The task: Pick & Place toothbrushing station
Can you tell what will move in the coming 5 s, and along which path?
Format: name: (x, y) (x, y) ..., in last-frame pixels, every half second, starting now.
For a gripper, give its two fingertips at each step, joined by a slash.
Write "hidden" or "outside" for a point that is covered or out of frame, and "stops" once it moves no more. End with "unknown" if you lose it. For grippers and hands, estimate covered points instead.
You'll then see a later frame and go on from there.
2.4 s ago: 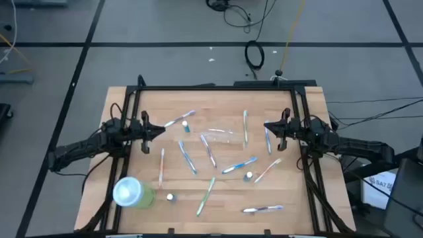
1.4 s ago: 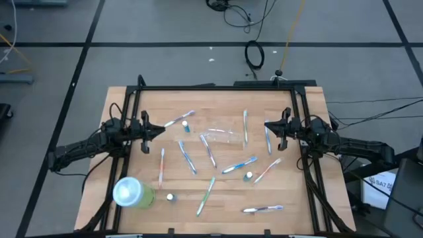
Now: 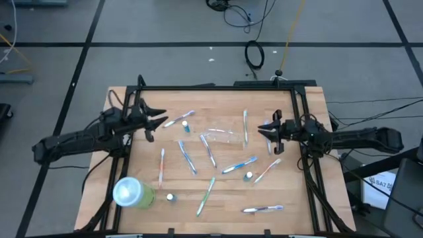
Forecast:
purple and white toothbrush: (179, 119) (179, 119) (179, 119) (179, 119) (179, 119) (179, 119) (179, 119) (179, 119) (179, 118) (176, 114) (176, 104)
robot's left gripper: (168, 111)/(169, 117) (175, 117)/(176, 123) (168, 115)/(171, 120) (165, 114)/(169, 119) (172, 116)/(175, 121) (175, 116)/(178, 121) (175, 119)/(178, 123) (173, 119)/(177, 124) (174, 120)/(176, 122) (174, 118)/(175, 119) (173, 108)/(174, 108)
robot's right gripper: (258, 131)/(258, 128) (253, 129)/(254, 123) (254, 128)/(255, 121) (256, 127)/(257, 119) (257, 126)/(258, 119) (257, 126)/(258, 119) (255, 121)/(257, 115) (256, 114)/(259, 109) stops

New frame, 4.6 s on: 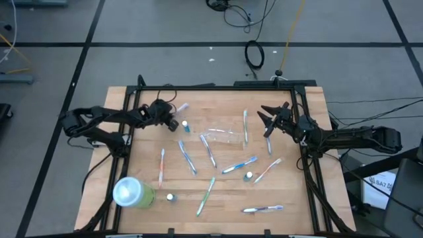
purple and white toothbrush: (176, 113) (176, 101) (189, 104) (202, 108) (215, 111) (216, 114) (217, 117) (217, 119) (217, 120) stops
robot's left gripper: (173, 116)/(173, 116) (174, 107)/(175, 107) (186, 110)/(186, 110) (198, 113)/(198, 113) (214, 115)/(214, 115) (215, 117)/(215, 118) (216, 121)/(217, 121) (216, 121)/(217, 123) (216, 123)/(217, 125) (214, 119)/(218, 124) (213, 121)/(216, 127)

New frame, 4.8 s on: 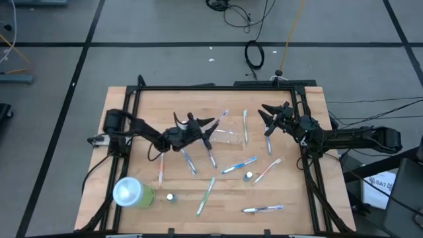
robot's left gripper: (215, 120)/(219, 125) (204, 119)/(207, 125) (192, 114)/(196, 119) (187, 114)/(191, 117) (185, 116)/(190, 121) (185, 119)/(191, 125) (188, 119)/(192, 123) (187, 120)/(191, 123) (185, 118)/(190, 122) (186, 118)/(189, 121) (189, 115)/(192, 117)

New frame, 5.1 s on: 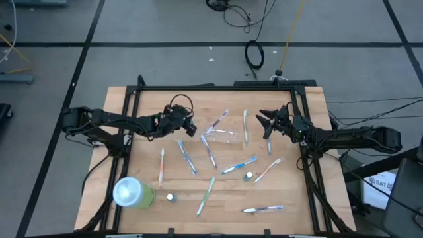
small blue toothpaste tube: (188, 123) (201, 124) (215, 126) (220, 127) (219, 126) stops
robot's left gripper: (190, 113)/(193, 116) (200, 110)/(202, 113) (216, 118)/(218, 121) (224, 122)/(226, 125) (220, 119)/(222, 123) (220, 122)/(222, 125) (218, 121)/(220, 125) (219, 120)/(221, 125) (218, 120)/(220, 125) (205, 116)/(207, 121) (193, 112)/(195, 117)
robot's right gripper: (256, 115)/(259, 111) (256, 115)/(259, 110) (257, 112)/(260, 108) (257, 112)/(260, 108) (257, 112)/(260, 108) (257, 112)/(260, 108) (257, 113)/(260, 108) (257, 113)/(260, 108) (256, 114)/(259, 110) (253, 122)/(255, 117) (251, 132)/(252, 127)

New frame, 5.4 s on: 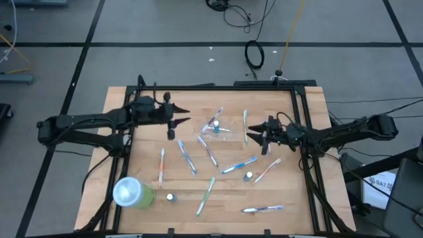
green and white toothbrush: (245, 128) (245, 128) (245, 128) (245, 128) (245, 127) (244, 125) (238, 122) (232, 118) (227, 115) (225, 117) (223, 120)
robot's right gripper: (246, 133)/(247, 128) (239, 124)/(243, 119) (241, 121)/(246, 117) (240, 119)/(246, 114) (241, 120)/(247, 117) (242, 118)/(245, 116) (246, 110)/(246, 109) (236, 101)/(236, 101) (222, 109)/(222, 109) (217, 110)/(217, 110) (217, 114)/(217, 114)

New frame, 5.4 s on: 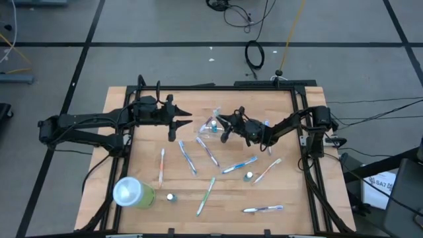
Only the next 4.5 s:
robot's left gripper: (192, 115)/(192, 121) (191, 118)/(192, 124) (192, 120)/(192, 125) (191, 130)/(191, 136) (183, 141)/(183, 146) (178, 149)/(179, 154) (168, 152)/(171, 156) (160, 152)/(164, 154) stops
robot's right gripper: (216, 117)/(218, 115) (224, 115)/(229, 110) (220, 124)/(223, 117) (231, 127)/(235, 119) (240, 129)/(243, 121) (241, 129)/(244, 121) (240, 127)/(243, 120) (238, 123)/(242, 115) stops

